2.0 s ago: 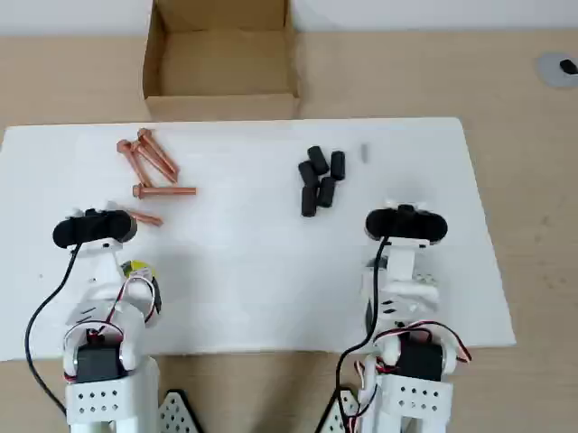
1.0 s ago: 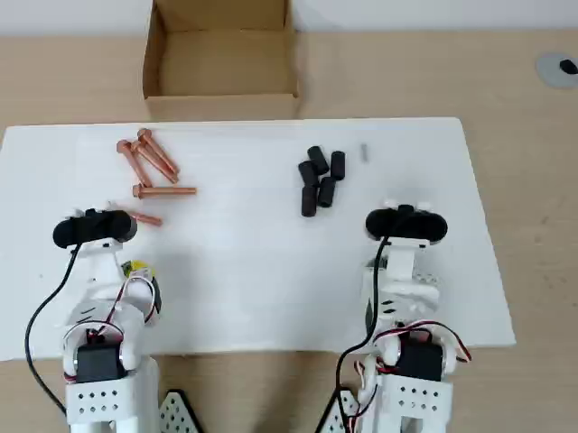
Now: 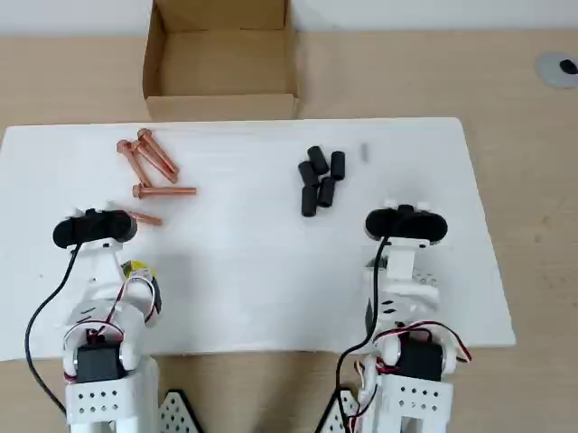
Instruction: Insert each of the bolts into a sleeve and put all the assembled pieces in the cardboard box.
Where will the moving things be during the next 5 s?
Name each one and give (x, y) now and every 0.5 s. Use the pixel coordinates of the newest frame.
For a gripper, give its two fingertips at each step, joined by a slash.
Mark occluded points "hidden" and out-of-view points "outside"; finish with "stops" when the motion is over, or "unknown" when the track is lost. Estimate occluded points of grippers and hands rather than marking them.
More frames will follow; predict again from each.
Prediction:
left gripper: (116, 250)/(126, 250) (116, 250)/(126, 250) (116, 250)/(127, 250) (117, 250)/(127, 250) (117, 250)/(127, 250) (100, 228)/(111, 223) (83, 214)/(95, 201) (77, 234)/(96, 215) (74, 244)/(95, 227) (64, 244)/(82, 226) (73, 238)/(86, 217)
right gripper: (396, 246)/(406, 247) (396, 246)/(406, 247) (396, 246)/(406, 247) (396, 246)/(406, 247) (396, 246)/(406, 247) (414, 237)/(426, 238) (426, 210)/(439, 210) (399, 204)/(412, 200) (366, 221)/(378, 215) (350, 206)/(364, 199) (339, 197)/(355, 190)

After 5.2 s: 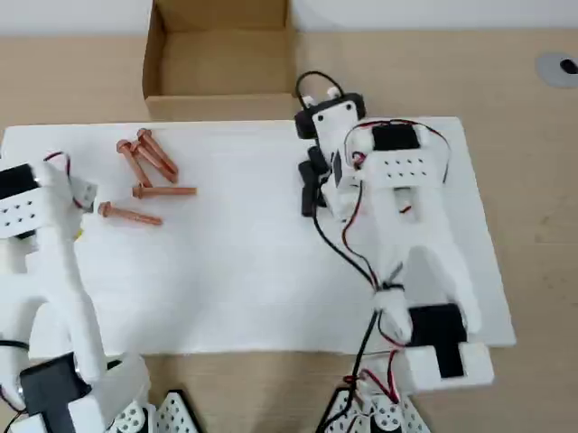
copper bolt: (130, 214) (133, 211) (135, 207) (137, 204) (137, 204) (136, 205) (136, 209) (141, 216) (145, 224) (146, 223) (143, 218)
left gripper: (81, 234)/(91, 211) (95, 236)/(104, 214) (109, 238)/(117, 216) (106, 223)/(117, 204) (113, 214)/(124, 196) (116, 211)/(126, 195) (119, 211)/(128, 197) (125, 212)/(135, 201) (130, 213)/(143, 204) (131, 211)/(145, 203) (129, 207)/(144, 198)
right gripper: (336, 195)/(353, 189) (335, 196)/(352, 190) (334, 197)/(351, 191) (333, 198)/(350, 191) (333, 198)/(350, 191) (333, 198)/(350, 191) (333, 195)/(352, 189) (333, 188)/(357, 184) (332, 181)/(361, 178) (328, 182)/(359, 180) (321, 188)/(353, 186)

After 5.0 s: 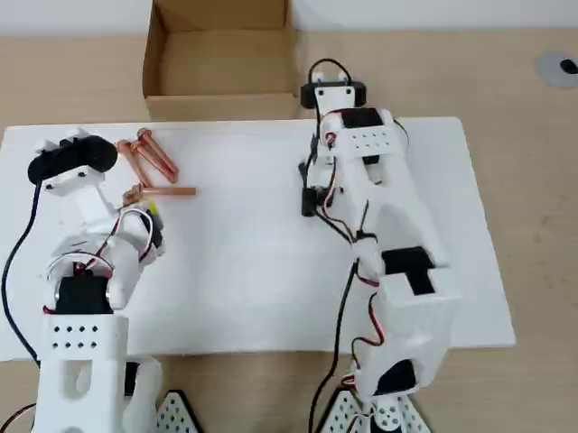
copper bolt: (143, 218) (143, 218) (143, 218) (143, 218) (136, 202) (143, 224) (139, 241) (136, 224) (133, 213) (145, 208) (161, 204)
black sleeve: (326, 192) (329, 193) (330, 193) (331, 193) hidden (334, 108) hidden (299, 198) (251, 224) (229, 238) (215, 246)
left gripper: (129, 207)/(144, 198) (129, 207)/(144, 198) (129, 207)/(144, 198) (129, 207)/(144, 198) (122, 187)/(138, 179) (135, 210)/(154, 206) (123, 226)/(145, 222) (108, 216)/(136, 208) (98, 209)/(128, 194) (111, 204)/(141, 189) (130, 199)/(160, 186)
right gripper: (321, 188)/(353, 186) (319, 190)/(349, 189) (319, 192)/(347, 190) (321, 192)/(341, 190) (323, 148)/(343, 145) (323, 115)/(346, 108) (335, 199)/(357, 191) (299, 205)/(319, 196) (242, 230)/(260, 214) (219, 243)/(236, 225) (205, 251)/(222, 232)

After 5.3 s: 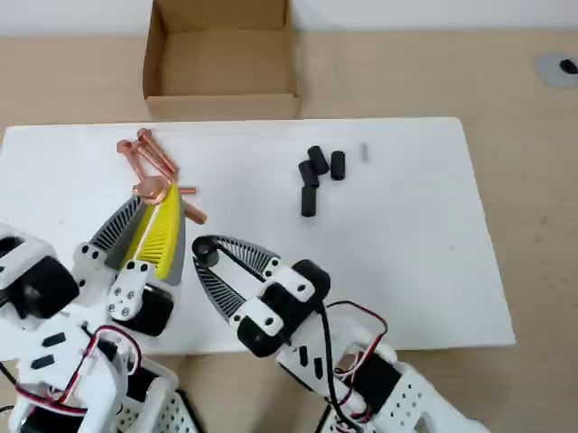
copper bolt: (172, 201) (177, 220) (181, 225) (187, 225) (192, 230) (197, 249) (216, 244) (221, 218) (229, 141) (236, 64) (250, 39)
black sleeve: (206, 252) (209, 249) (210, 249) (211, 249) (211, 251) (207, 258) (216, 244) (220, 239) hidden hidden hidden
left gripper: (142, 196)/(172, 184) (146, 209)/(176, 202) (150, 213)/(180, 208) (160, 211)/(187, 206) (169, 216)/(195, 213) (177, 238)/(200, 236) (150, 250)/(189, 260) (132, 243)/(183, 253) (102, 225)/(147, 228) (71, 208)/(112, 203) (63, 202)/(101, 195)
right gripper: (195, 256)/(212, 237) (198, 253)/(214, 234) (199, 253)/(215, 234) (199, 254)/(216, 234) (200, 256)/(217, 235) (196, 260)/(213, 241) (205, 249)/(224, 228) (212, 223)/(230, 204) (218, 147)/(237, 131) (224, 71)/(245, 59) (239, 47)/(260, 38)

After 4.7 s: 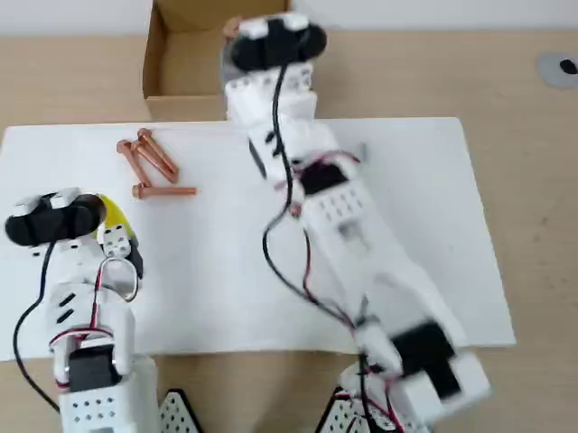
copper bolt: (238, 38) (256, 40) (274, 43) (292, 45) hidden hidden hidden hidden hidden (275, 88) (275, 88)
black sleeve: hidden hidden hidden (292, 49) hidden hidden hidden hidden hidden (275, 93) hidden
left gripper: (61, 202)/(100, 195) (64, 203)/(102, 195) (66, 203)/(103, 196) (69, 204)/(105, 197) (69, 203)/(106, 195) (69, 202)/(108, 195) (70, 205)/(110, 199) (87, 202)/(117, 192) (103, 198)/(126, 183) (114, 186)/(138, 163) (110, 173)/(132, 143)
right gripper: (226, 46)/(247, 35) (246, 48)/(266, 40) (266, 50)/(284, 44) (285, 52)/(303, 49) (280, 59)/(298, 55) (275, 67)/(293, 62) (268, 79)/(293, 73) (279, 68)/(304, 62) (288, 73)/(313, 68) (294, 136)/(319, 130) (301, 176)/(326, 171)

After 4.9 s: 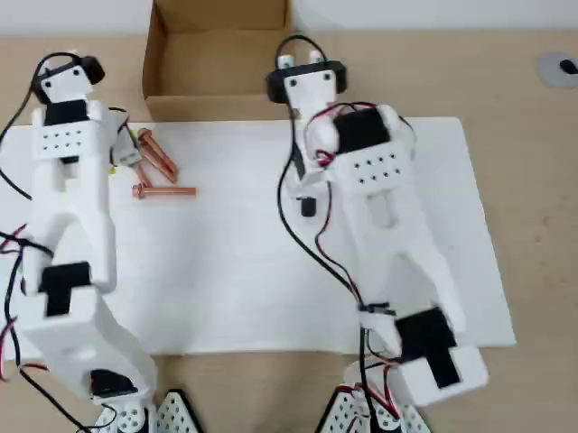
copper bolt: (134, 162) (134, 162) (134, 163) (133, 165) (132, 171) (123, 160) (111, 146) (109, 176) (108, 201) (105, 204) (103, 207)
copper bolt: (163, 191) (163, 191) (163, 191) (163, 192) (163, 196) (166, 210) (169, 220) stops
left gripper: (112, 172)/(134, 143) (107, 167)/(129, 138) (111, 158)/(134, 134) (116, 162)/(136, 142) (120, 168)/(134, 155) (112, 153)/(124, 143) (98, 137)/(112, 129) (96, 162)/(110, 155) (94, 184)/(109, 177) (93, 191)/(108, 185) (91, 199)/(108, 193)
right gripper: (299, 173)/(324, 168) (305, 185)/(330, 180) (305, 190)/(331, 185) (305, 190)/(331, 185) (305, 190)/(331, 185) (305, 190)/(331, 185) (302, 191)/(328, 187) (294, 194)/(323, 192) (289, 197)/(319, 196) (291, 196)/(321, 193) (294, 195)/(322, 190)

